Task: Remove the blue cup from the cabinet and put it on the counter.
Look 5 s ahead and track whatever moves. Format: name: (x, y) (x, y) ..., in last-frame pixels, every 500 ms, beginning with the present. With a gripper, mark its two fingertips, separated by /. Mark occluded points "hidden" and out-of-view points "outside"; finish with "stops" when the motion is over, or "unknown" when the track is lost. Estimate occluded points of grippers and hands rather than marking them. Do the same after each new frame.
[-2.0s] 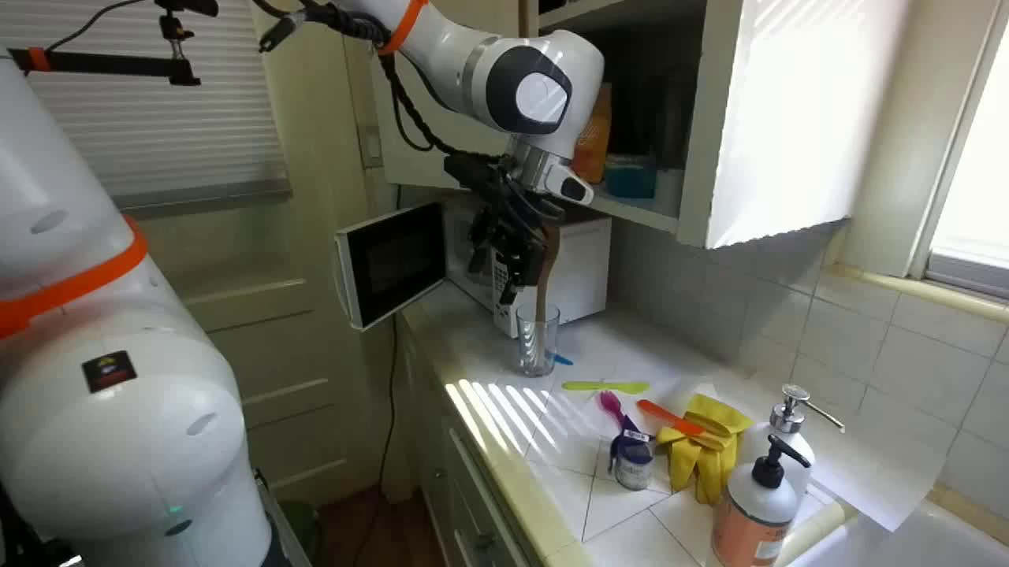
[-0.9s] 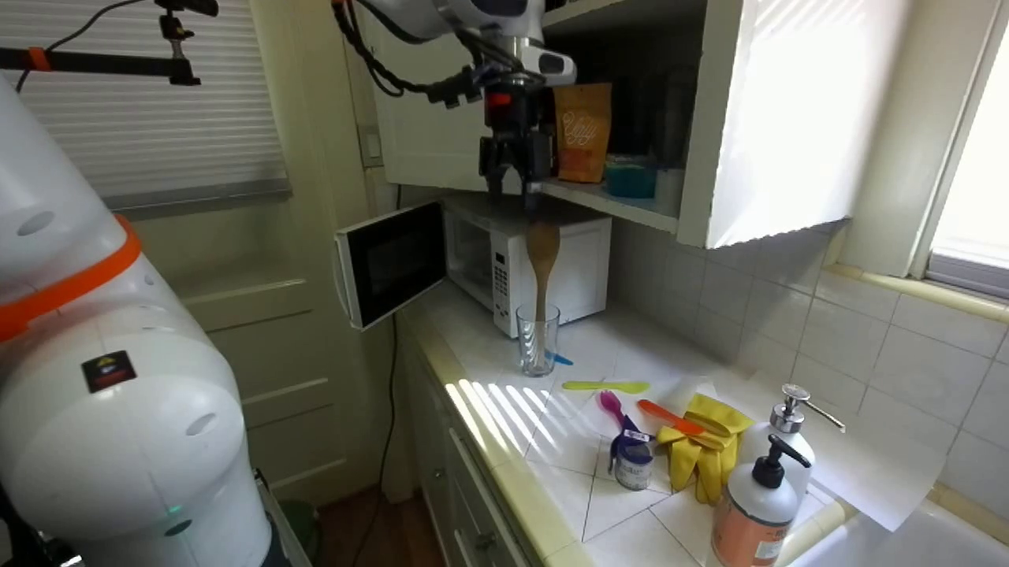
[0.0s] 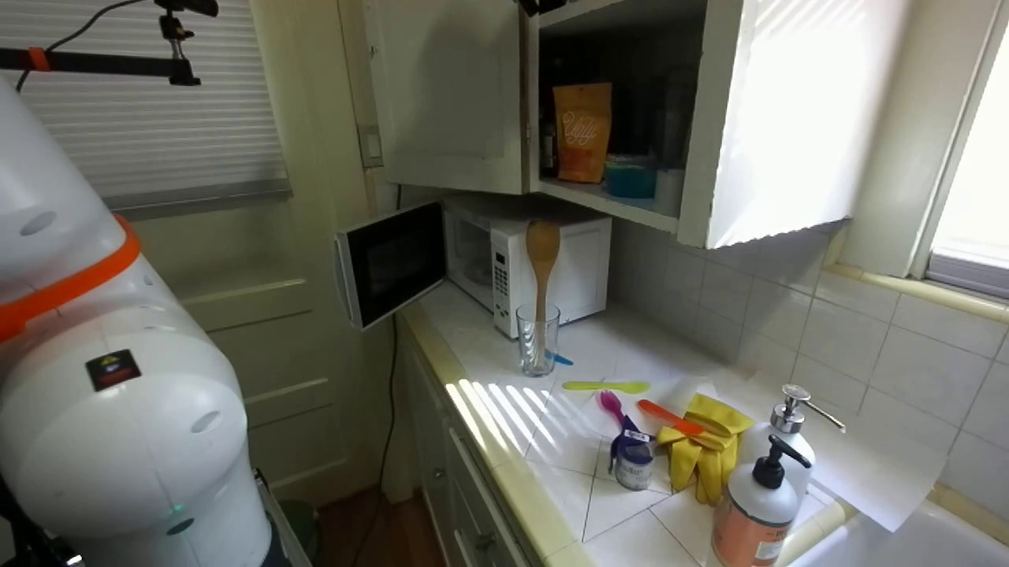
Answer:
gripper: outside/(539, 11) outside/(540, 14) outside outside outside outside outside outside outside outside outside

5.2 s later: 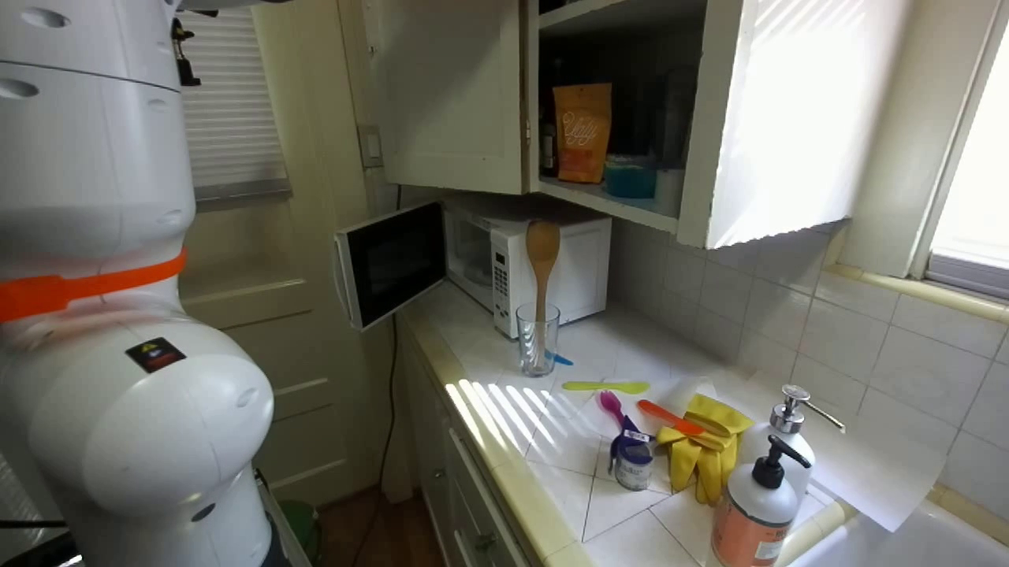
blue translucent plastic cup: hidden hidden hidden (503, 13) (483, 40) (465, 65) (459, 76) (460, 82) (470, 132) (481, 184) (483, 233)
gripper: outside outside outside outside (473, 1)/(470, 2) (451, 43)/(449, 44) (449, 51)/(448, 52) (450, 54)/(448, 54) (455, 100)/(454, 100) (470, 153)/(468, 153) (475, 217)/(474, 216)

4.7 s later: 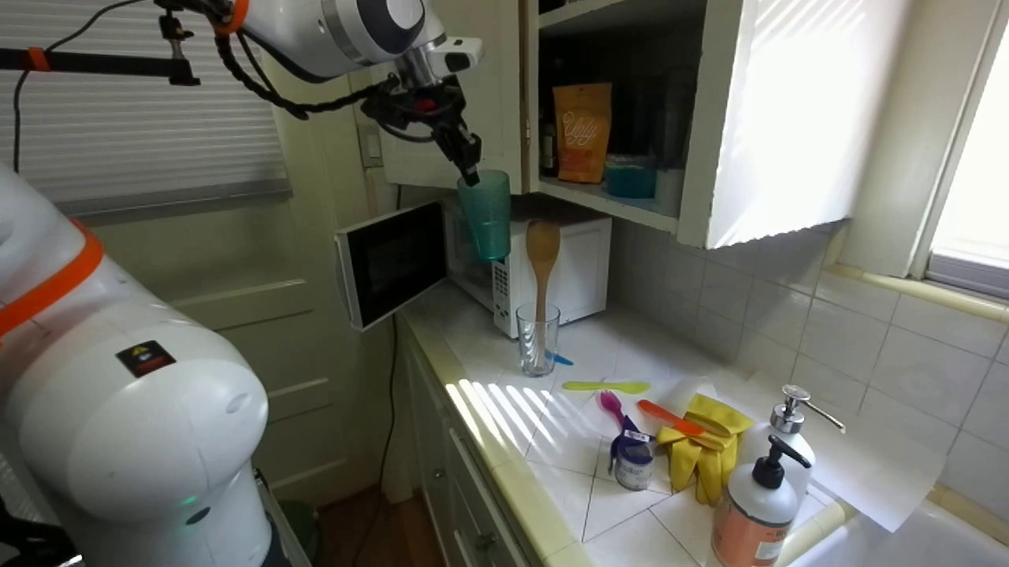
blue translucent plastic cup: (486, 214) (481, 250) (486, 279) (491, 344) (536, 356) (541, 355) (571, 345) (570, 358) (568, 365) stops
gripper: (475, 185)/(473, 184) (473, 219)/(472, 218) (479, 245)/(478, 244) (487, 306)/(486, 305) (531, 316)/(530, 315) (534, 315)/(533, 314) (557, 311)/(556, 310) (557, 327)/(555, 325) (556, 335)/(555, 334) (562, 337)/(553, 330) (582, 289)/(557, 272)

